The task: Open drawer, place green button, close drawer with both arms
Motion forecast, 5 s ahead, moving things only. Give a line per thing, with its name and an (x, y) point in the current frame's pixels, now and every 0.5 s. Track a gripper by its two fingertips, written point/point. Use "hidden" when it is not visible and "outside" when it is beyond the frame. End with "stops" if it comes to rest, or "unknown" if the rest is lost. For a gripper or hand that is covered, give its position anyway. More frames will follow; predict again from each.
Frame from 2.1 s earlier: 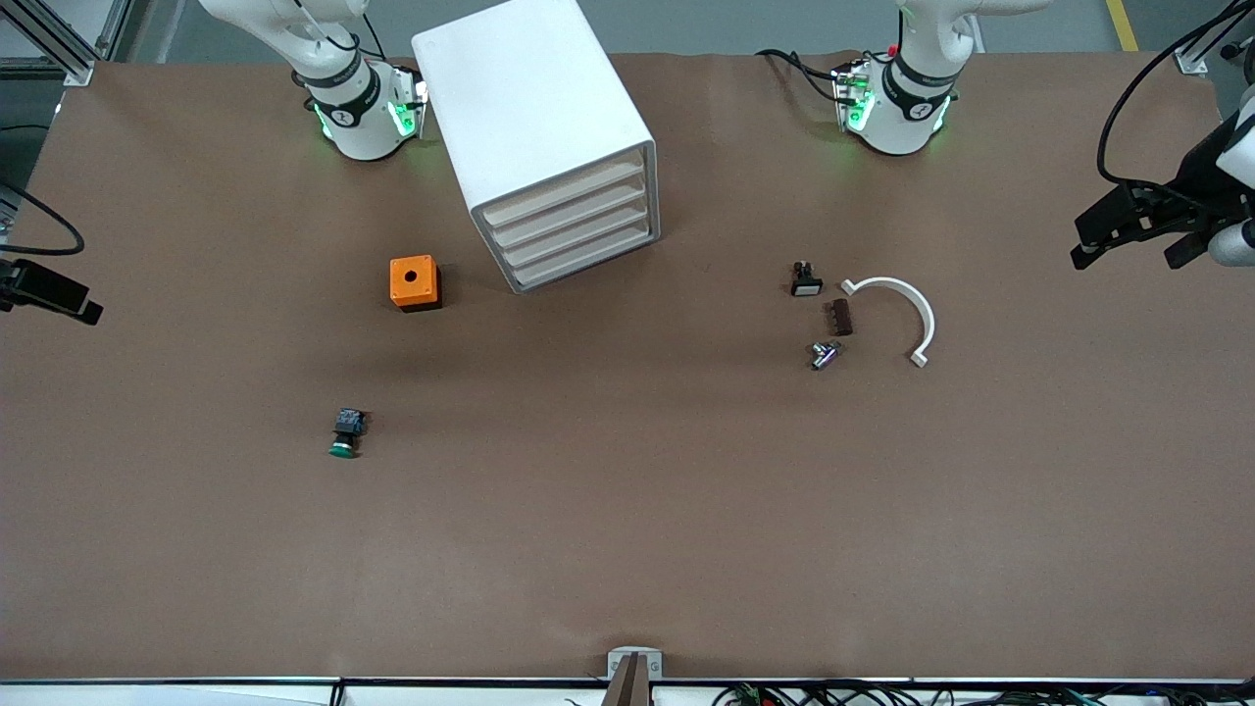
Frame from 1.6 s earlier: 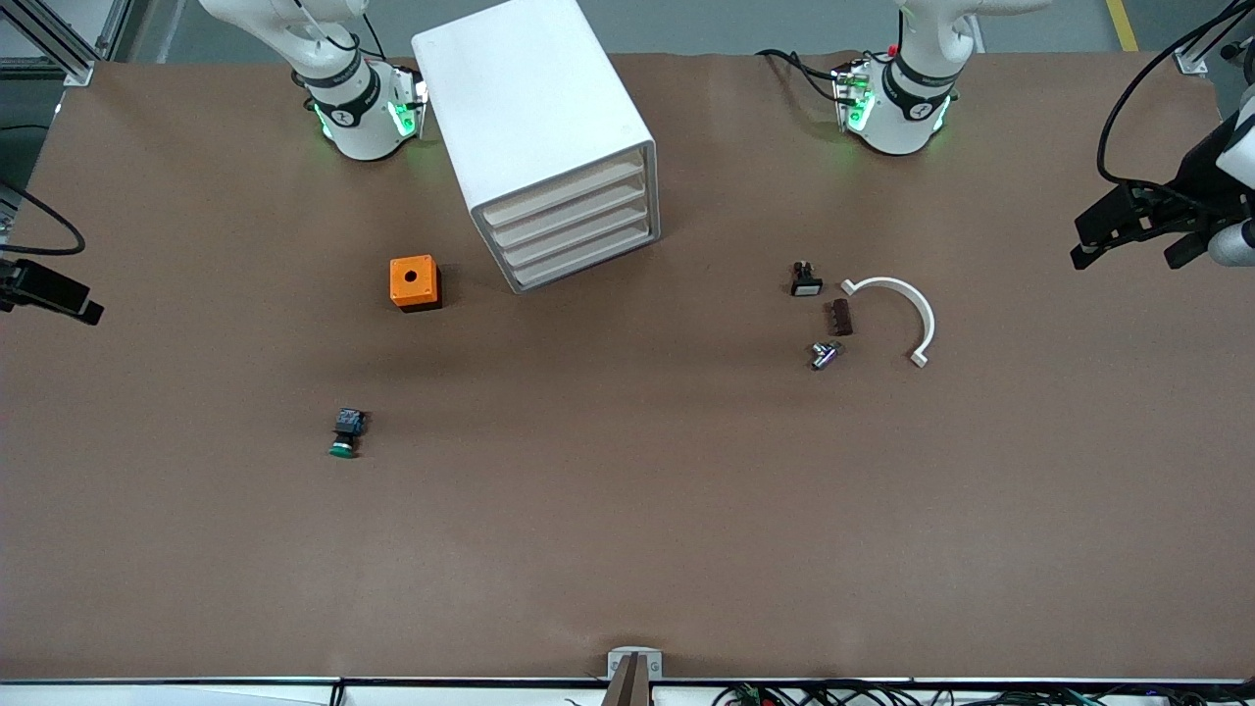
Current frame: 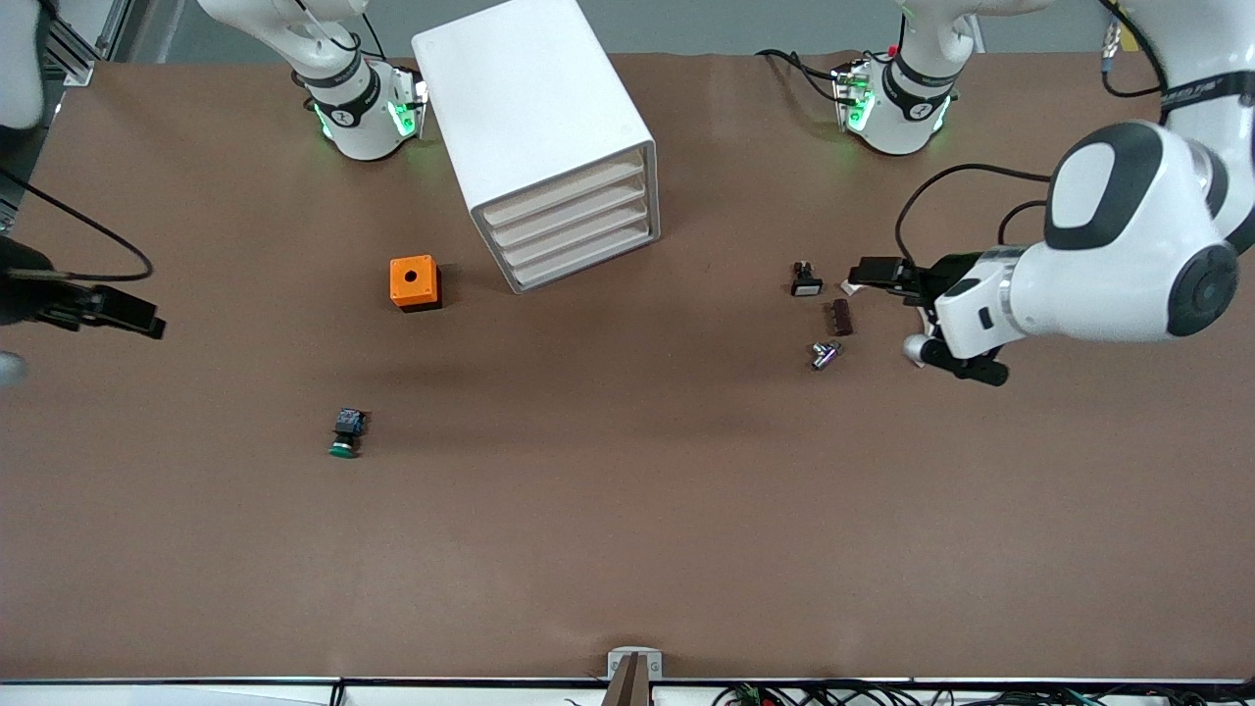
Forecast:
white drawer: (549, 188) (549, 188) (549, 188) (549, 188) (549, 188) (549, 188) (549, 188) (549, 188) (550, 190) (552, 196) (564, 221)
robot's left gripper: (850, 277)/(901, 296) (760, 259)/(798, 284) (688, 249)/(712, 276) (661, 230)/(671, 259) (621, 211)/(626, 239) (611, 215)/(615, 236) (589, 216)/(594, 236) (578, 219)/(582, 232) (577, 223)/(578, 226) (580, 233)/(581, 235) (590, 262)/(591, 265)
robot's right gripper: (87, 324)/(164, 331) (226, 372)/(292, 376) (256, 381)/(317, 386) (280, 398)/(336, 405) (288, 417)/(341, 425) (296, 425)/(348, 432) (298, 433)/(349, 441) (302, 438)/(352, 445) (316, 428)/(366, 434) (321, 420)/(368, 426) (337, 421)/(359, 423)

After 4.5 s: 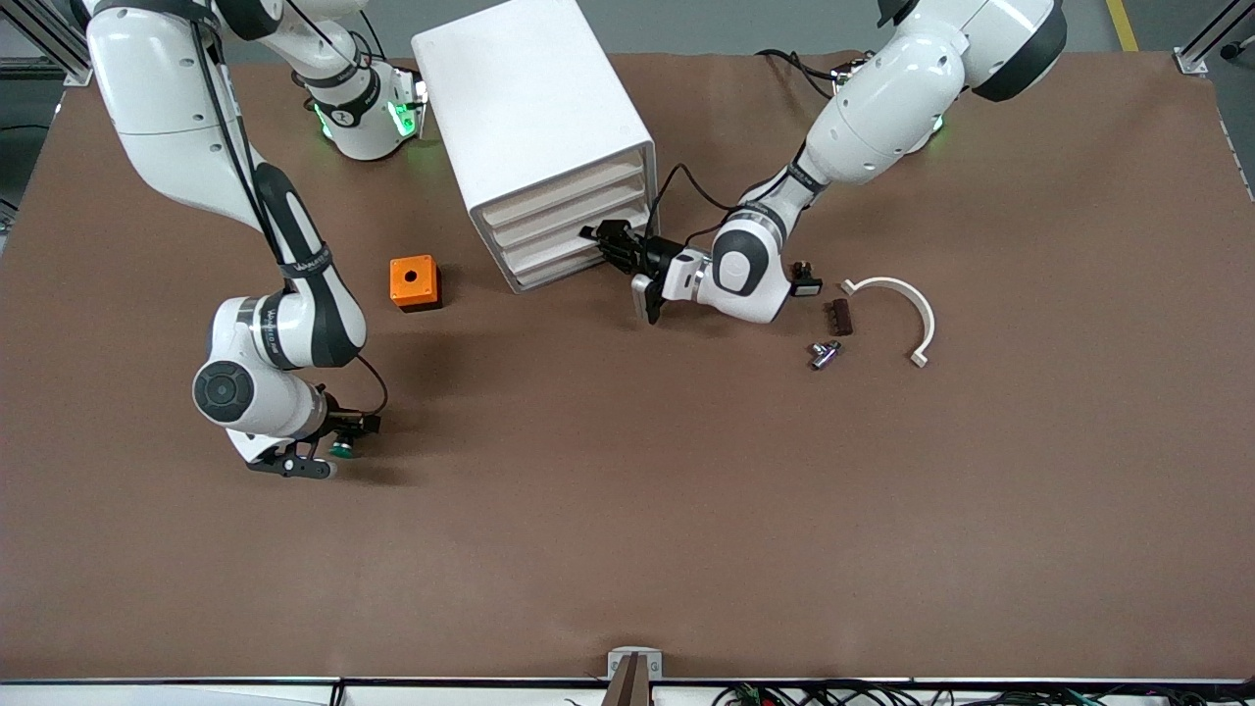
green push button: (347, 433) (355, 421) (364, 409) (388, 389) (487, 337) (545, 305) (584, 291) (599, 287) stops
white drawer: (551, 194) (563, 220) (575, 245) (584, 267) stops
robot's left gripper: (579, 231)/(580, 234) (590, 260)/(591, 263) (606, 301)/(606, 303) (608, 312)/(611, 321) (636, 323)/(651, 343) (699, 353)/(731, 372) (762, 369)/(811, 390) (786, 391)/(844, 396) (725, 398)/(781, 386) (702, 398)/(755, 382) (655, 375)/(706, 362)
robot's right gripper: (320, 420)/(368, 426) (337, 421)/(359, 423) (333, 417)/(355, 420) (385, 367)/(409, 377) (494, 316)/(512, 333) (558, 285)/(572, 305) (595, 276)/(607, 295) (609, 265)/(621, 284) (607, 267)/(618, 286) (604, 262)/(623, 296) (594, 257)/(620, 305)

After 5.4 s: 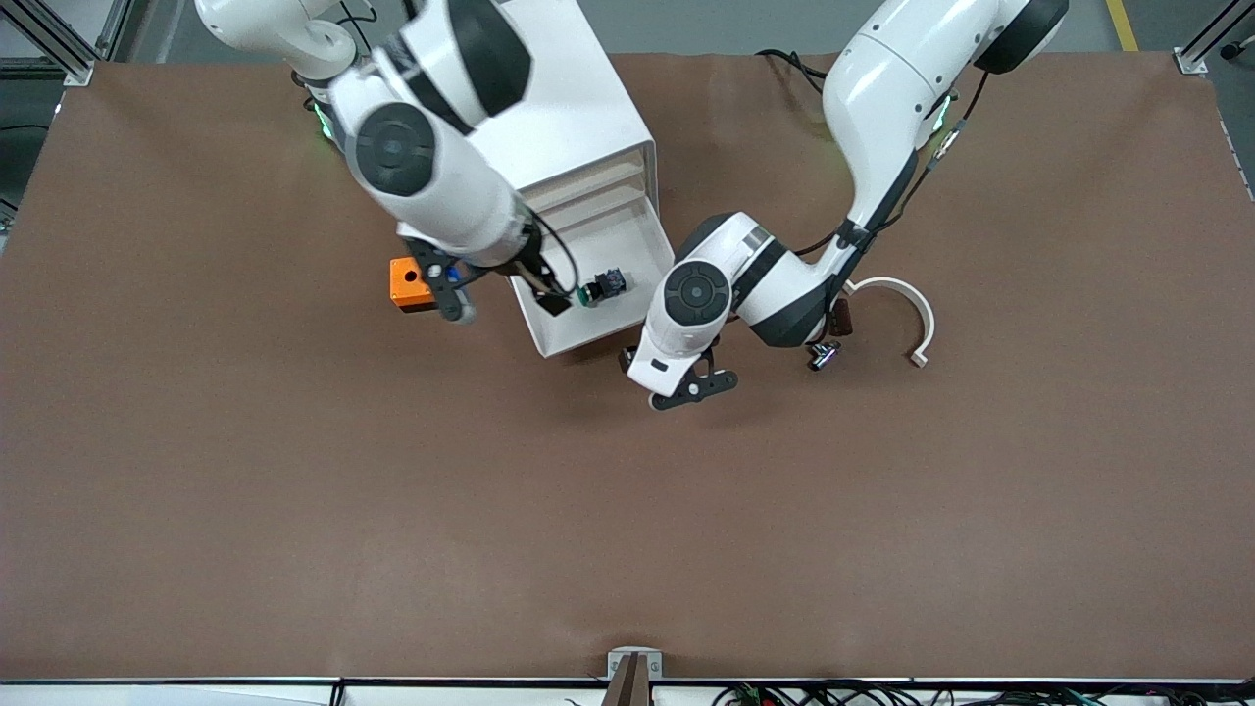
green push button: (602, 288) (600, 287) (594, 278) (584, 257) hidden hidden hidden hidden hidden hidden hidden
white drawer: (584, 267) (583, 266) (578, 256) (564, 224) (553, 196) stops
robot's left gripper: (638, 365)/(689, 349) (613, 351)/(662, 336) (606, 335)/(654, 321) (583, 299)/(631, 287) (561, 265)/(608, 254) (556, 258)/(602, 245) (556, 267)/(603, 254) (617, 347)/(668, 331) (704, 383)/(761, 368) (814, 373)/(881, 365) (929, 329)/(1005, 328)
robot's right gripper: (531, 244)/(563, 297) (319, 261)/(373, 300) (181, 297)/(249, 315) (94, 310)/(166, 318) (47, 311)/(124, 317) (52, 307)/(129, 312) (38, 303)/(116, 308) (38, 298)/(116, 303) (15, 273)/(95, 280) (12, 265)/(91, 272) (1, 264)/(80, 272)

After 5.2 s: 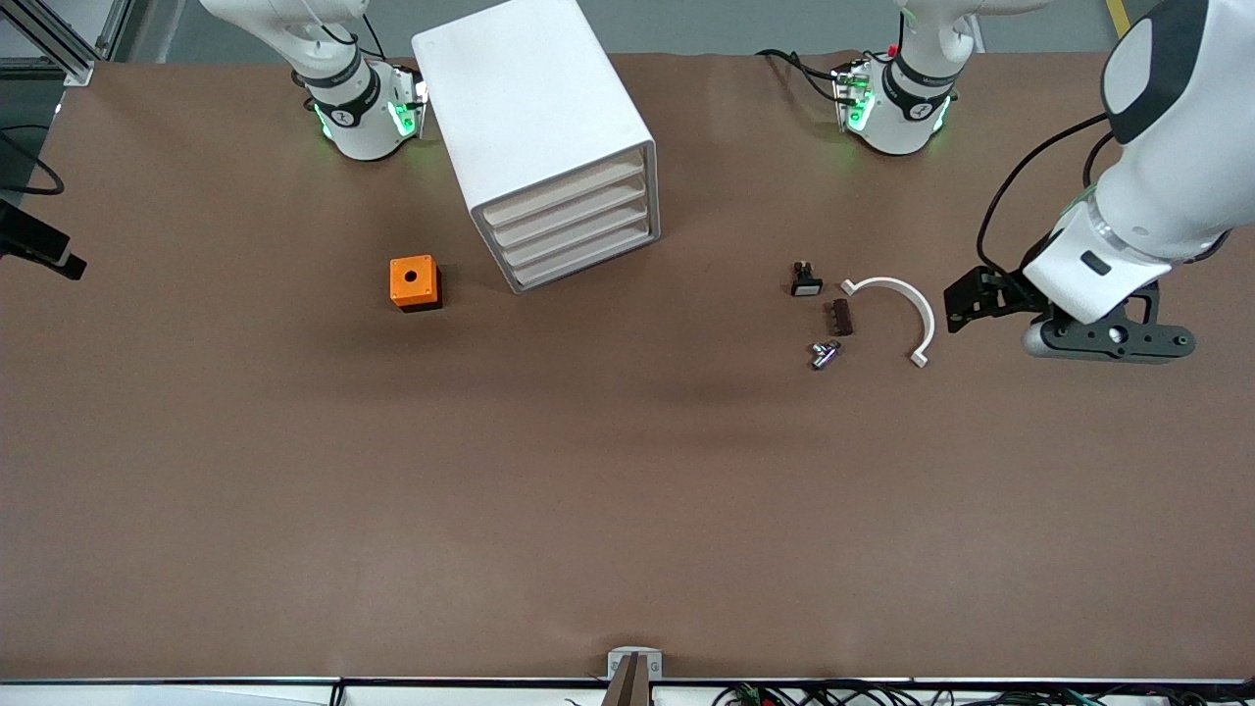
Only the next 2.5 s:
robot's left gripper: (954, 325)/(1031, 330) (1030, 268)/(1112, 268) (1043, 254)/(1126, 254) (1048, 276)/(1131, 277) (1064, 276)/(1149, 276) (1063, 274)/(1147, 272)
robot's right gripper: (1, 265)/(80, 272) (4, 265)/(83, 272) outside/(76, 265) outside/(78, 263) (32, 262)/(111, 264) (17, 260)/(97, 264)

